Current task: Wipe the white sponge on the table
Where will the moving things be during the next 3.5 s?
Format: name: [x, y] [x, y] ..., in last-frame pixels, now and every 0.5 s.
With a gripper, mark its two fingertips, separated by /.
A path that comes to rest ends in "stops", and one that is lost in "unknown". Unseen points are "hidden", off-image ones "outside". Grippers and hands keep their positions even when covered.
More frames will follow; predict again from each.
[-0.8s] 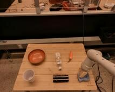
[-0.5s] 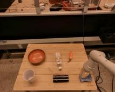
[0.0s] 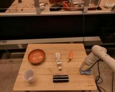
blue-gray sponge: [86, 71] [83, 72] [80, 72] [77, 73] [82, 72] [82, 69] [77, 66] [73, 67]
robot's right gripper: [81, 69]/[81, 68] [76, 66]/[76, 65] [70, 67]/[69, 66] [73, 72]/[72, 71] [78, 72]/[78, 71] [79, 66]/[78, 65] [72, 64]/[72, 63] [69, 68]/[68, 68]

